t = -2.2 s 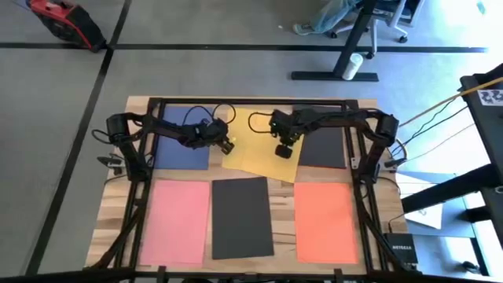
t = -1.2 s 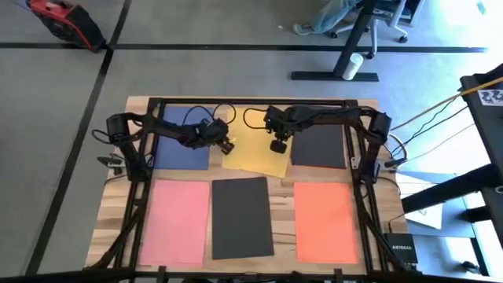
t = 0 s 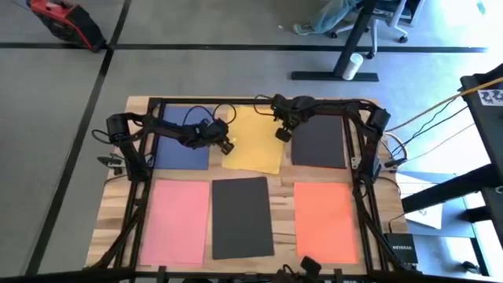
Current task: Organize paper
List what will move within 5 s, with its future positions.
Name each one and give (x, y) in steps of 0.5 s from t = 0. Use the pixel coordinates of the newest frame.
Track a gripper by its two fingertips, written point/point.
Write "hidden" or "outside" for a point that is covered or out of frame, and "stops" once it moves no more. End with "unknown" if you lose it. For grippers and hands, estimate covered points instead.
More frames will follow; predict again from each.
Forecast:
black paper sheet: (317, 135) (317, 135) (317, 135) (317, 135) (317, 135) (317, 135) (317, 135) (317, 135) (317, 135) (319, 135) (310, 146)
right gripper: (288, 126)/(288, 123) (287, 125)/(287, 122) (284, 124)/(284, 120) (282, 123)/(282, 119) (280, 123)/(280, 119) (279, 123)/(279, 119) (281, 124)/(281, 121) (286, 137)/(286, 133) (295, 156)/(295, 149) (298, 160)/(298, 156) (293, 163)/(293, 160)

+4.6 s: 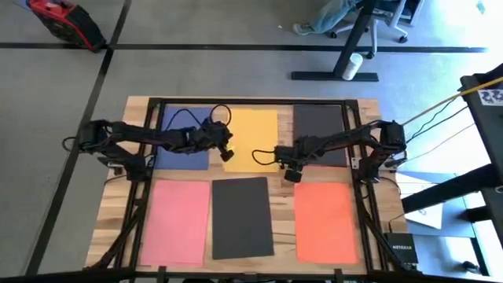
black paper sheet: (319, 134) (306, 150) (278, 175) (257, 189) (252, 197) (251, 199) (251, 200) (251, 201) stops
left gripper: (232, 137)/(232, 134) (232, 137)/(232, 134) (232, 137)/(232, 134) (241, 149)/(241, 146) (242, 160)/(242, 158) (242, 165)/(242, 162) (242, 167)/(242, 165) (242, 168)/(242, 165) (241, 169)/(241, 166) (241, 170)/(241, 167) (237, 174)/(237, 171)
right gripper: (299, 160)/(299, 157) (291, 164)/(291, 162) (282, 181)/(281, 178) (268, 194)/(268, 191) (264, 208)/(263, 206) (275, 205)/(274, 202) (287, 198)/(286, 195) (289, 199)/(289, 196) (291, 202)/(290, 199) (292, 205)/(291, 202) (289, 211)/(288, 208)

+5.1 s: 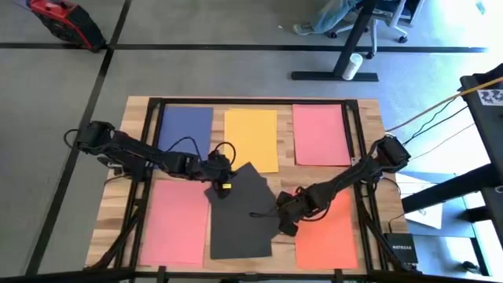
left gripper: (237, 175)/(237, 172) (226, 185)/(226, 182) (209, 191)/(209, 188) (208, 201)/(208, 197) (208, 207)/(208, 203) (210, 210)/(210, 207) (211, 214)/(211, 211) (212, 217)/(212, 214) (213, 217)/(213, 214) (216, 213)/(216, 210) (218, 203)/(218, 200)
right gripper: (288, 212)/(287, 209) (286, 219)/(285, 216) (287, 215)/(286, 212) (284, 220)/(283, 217) (283, 223)/(282, 219) (283, 223)/(282, 220) (283, 223)/(282, 220) (284, 224)/(284, 221) (285, 228)/(284, 225) (286, 231)/(285, 228) (285, 217)/(285, 214)

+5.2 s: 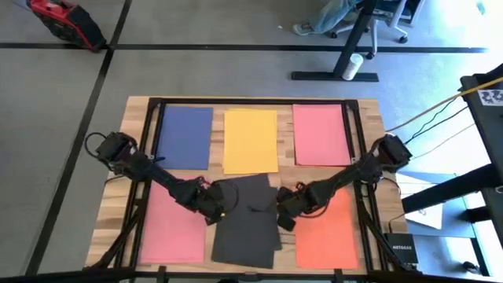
left gripper: (219, 199)/(219, 196) (222, 193)/(222, 189) (222, 193)/(222, 189) (221, 193)/(221, 190) (218, 194)/(218, 191) (210, 222)/(210, 219) (215, 228)/(215, 224) (218, 225)/(218, 222) stops
right gripper: (284, 208)/(284, 204) (278, 194)/(277, 191) (277, 194)/(276, 191) (278, 193)/(277, 190) (280, 192)/(279, 189) (287, 217)/(286, 214) (285, 223)/(284, 220) (284, 224)/(284, 221) (283, 224)/(282, 221) (281, 221)/(280, 218) (278, 205)/(278, 201)

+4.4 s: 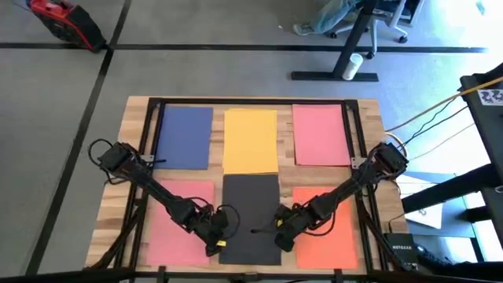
left gripper: (223, 224)/(223, 221) (222, 225)/(222, 222) (220, 225)/(220, 222) (221, 225)/(221, 222) (227, 223)/(227, 219) (241, 216)/(241, 213) (238, 188)/(238, 186) (234, 169)/(234, 167) (234, 165)/(234, 163) (234, 161)/(234, 159) (238, 164)/(238, 160)
right gripper: (281, 225)/(281, 222) (279, 208)/(278, 205) (277, 191)/(276, 188) (278, 179)/(277, 175) (285, 173)/(285, 170) (290, 170)/(289, 167) (297, 166)/(297, 162) stops

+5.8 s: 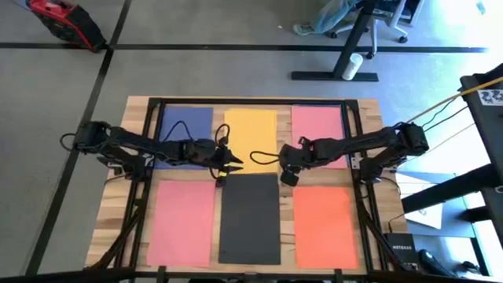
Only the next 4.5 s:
pink paper sheet: (318, 137) (318, 137) (317, 137) (293, 147) (277, 154) (273, 155) (273, 154) (261, 161) (238, 175) (215, 190)
left gripper: (243, 168)/(244, 163) (243, 167)/(243, 160) (243, 167)/(243, 160) (246, 170)/(246, 162) (253, 172)/(254, 164) (266, 171)/(267, 164) (268, 167)/(268, 165) (247, 179)/(247, 176) (219, 194)/(220, 191) (193, 208)/(194, 205)
right gripper: (292, 166)/(292, 158) (296, 167)/(296, 160) (296, 163)/(296, 160) (282, 165)/(282, 163) (276, 166)/(276, 164) (274, 166)/(274, 164) (273, 166)/(273, 163) (273, 166)/(273, 159) stops

